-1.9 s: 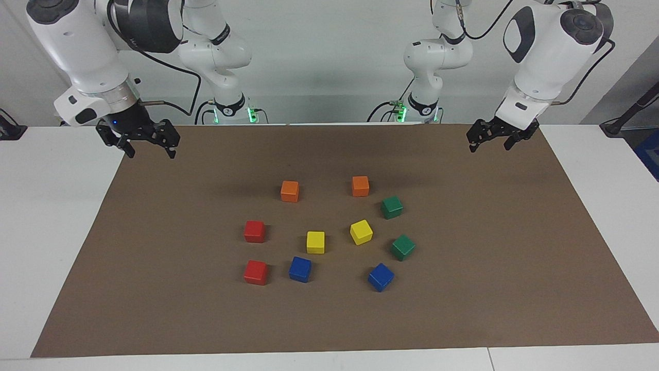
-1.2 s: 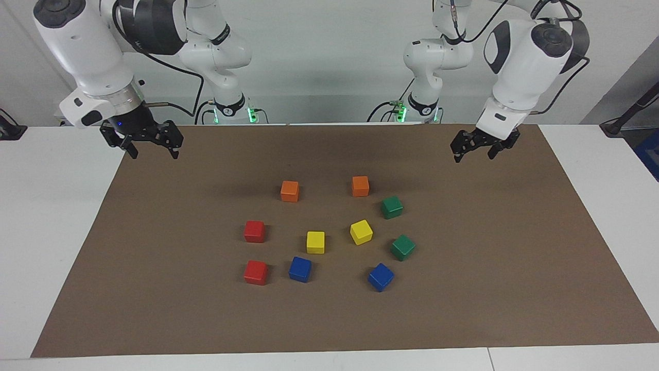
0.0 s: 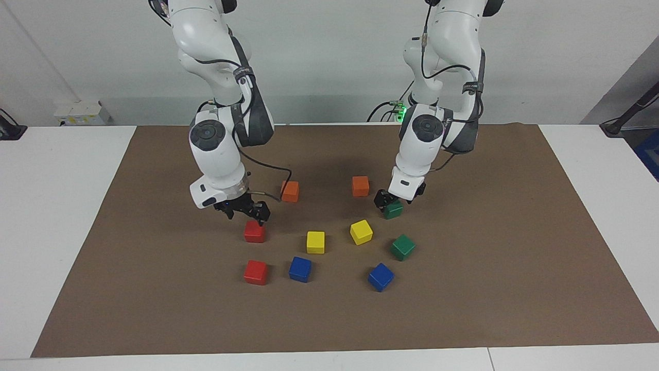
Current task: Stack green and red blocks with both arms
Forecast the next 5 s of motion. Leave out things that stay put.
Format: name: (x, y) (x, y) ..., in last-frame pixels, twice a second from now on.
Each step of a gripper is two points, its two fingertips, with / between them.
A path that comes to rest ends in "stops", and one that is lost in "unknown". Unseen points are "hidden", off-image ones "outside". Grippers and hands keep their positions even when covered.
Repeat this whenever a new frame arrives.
red block: (254, 231) (254, 231) (254, 231) (252, 232) (251, 233) (194, 231) (177, 236) (180, 242) stops
green block: (391, 207) (391, 207) (410, 211) (472, 221) (491, 229) stops
robot's left gripper: (382, 211)/(407, 203) (381, 212)/(402, 204) (394, 214)/(407, 208) (470, 222)/(485, 219) (480, 228)/(496, 227) (476, 229)/(492, 228) (476, 229)/(503, 227) (420, 244)/(441, 229) (402, 258)/(423, 241) (395, 257)/(416, 243) (403, 252)/(415, 243)
robot's right gripper: (233, 218)/(261, 225) (241, 224)/(268, 231) (241, 226)/(268, 232) (244, 229)/(264, 234) (246, 231)/(261, 234) (188, 229)/(205, 230) (172, 235)/(188, 237) (174, 241)/(191, 242) (164, 231)/(195, 232) (198, 230)/(231, 232) (221, 262)/(253, 265)

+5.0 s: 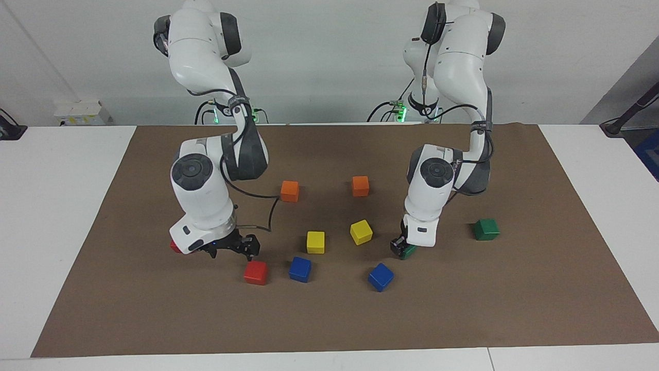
red block: (255, 272) (255, 272) (255, 272) (255, 272) (255, 272) (207, 253) (179, 239) stops
green block: (405, 247) (461, 220) (496, 212) (494, 217) stops
robot's left gripper: (402, 254)/(414, 244) (450, 227)/(466, 222) (487, 215)/(504, 214) (487, 220)/(504, 220) (486, 226)/(503, 225) (486, 226)/(502, 226) (483, 226)/(504, 226) (489, 183)/(519, 182) (490, 158)/(521, 157) (485, 156)/(516, 155) (485, 149)/(517, 148)
robot's right gripper: (219, 260)/(251, 263) (234, 274)/(266, 276) (237, 278)/(268, 280) (244, 280)/(267, 282) (244, 277)/(262, 278) (179, 249)/(197, 250) (170, 237)/(187, 239) (170, 242)/(187, 244) (170, 244)/(187, 245) (163, 239)/(192, 242) (141, 190)/(175, 191)

